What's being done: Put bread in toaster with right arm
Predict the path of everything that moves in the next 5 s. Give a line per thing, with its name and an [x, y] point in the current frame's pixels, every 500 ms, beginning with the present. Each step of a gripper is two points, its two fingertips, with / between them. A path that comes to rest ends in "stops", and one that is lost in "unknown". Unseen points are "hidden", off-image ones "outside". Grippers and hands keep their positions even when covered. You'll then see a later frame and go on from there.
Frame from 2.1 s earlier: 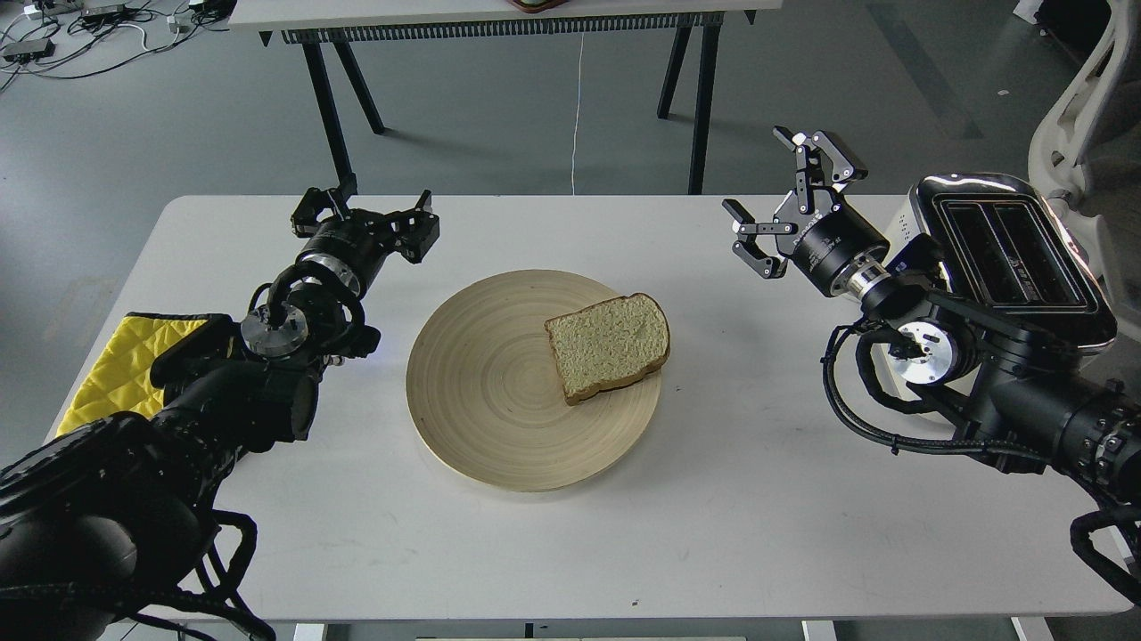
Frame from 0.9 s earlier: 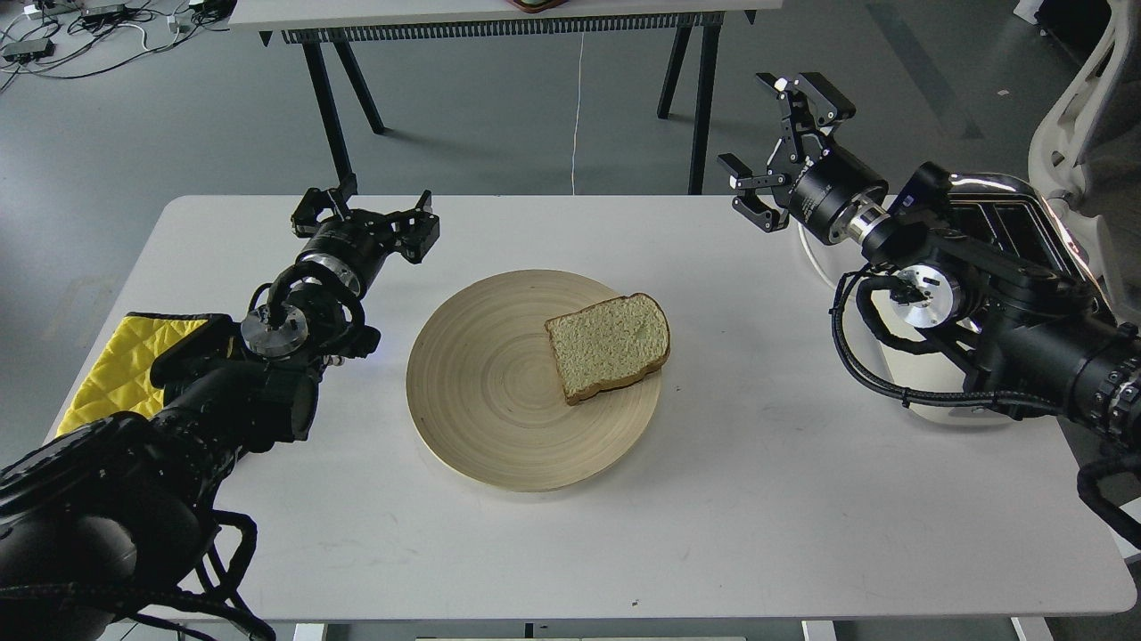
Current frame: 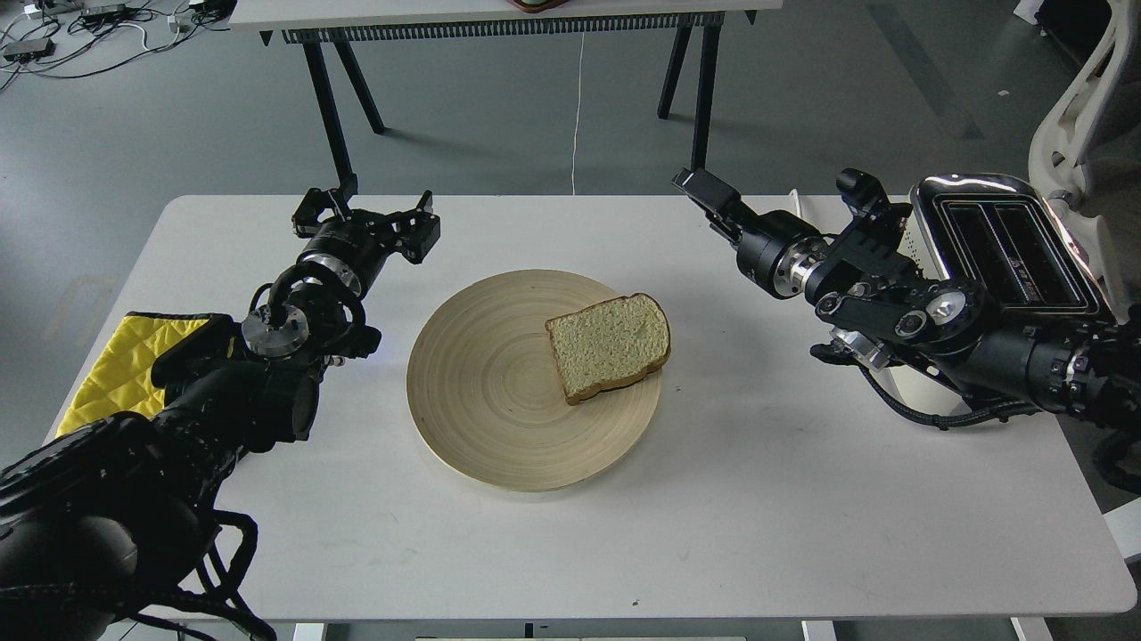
slice of bread: [608, 345] [608, 345] [608, 345] [603, 347] [597, 349] [592, 351] [596, 334] [662, 207] [869, 41] [1026, 88] [1047, 107]
robot's right gripper: [677, 189]/[712, 228] [649, 257]/[684, 294] [634, 289]/[664, 317] [631, 302]/[653, 323] [634, 310]/[646, 321] [635, 326]/[643, 332] [644, 313]/[648, 317] [696, 177]/[698, 180] outside [1099, 41]/[1105, 43] [1126, 46]/[1133, 48]

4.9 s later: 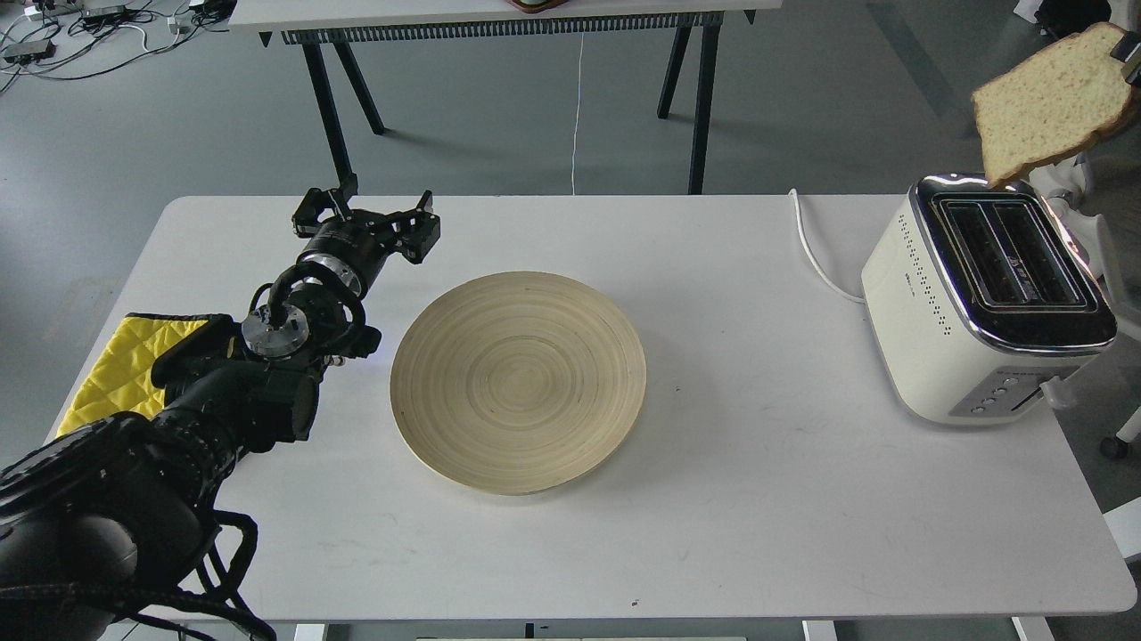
slice of bread: [1050, 103] [1030, 125] [1027, 171] [1026, 189] [1034, 194] [1045, 205] [1050, 216] [1052, 220] [1027, 239] [1000, 249] [1000, 249]
robot's right gripper: [1122, 50]/[1129, 52] [1098, 73]/[1104, 75] [1093, 114]/[1100, 116] [1094, 138]/[1100, 140] [1099, 134]/[1105, 136] [1111, 148]/[1117, 151] [1116, 161]/[1127, 164] [1109, 163]/[1138, 174] [1099, 157]/outside [1001, 63]/[1024, 110] [784, 98]/[763, 161]

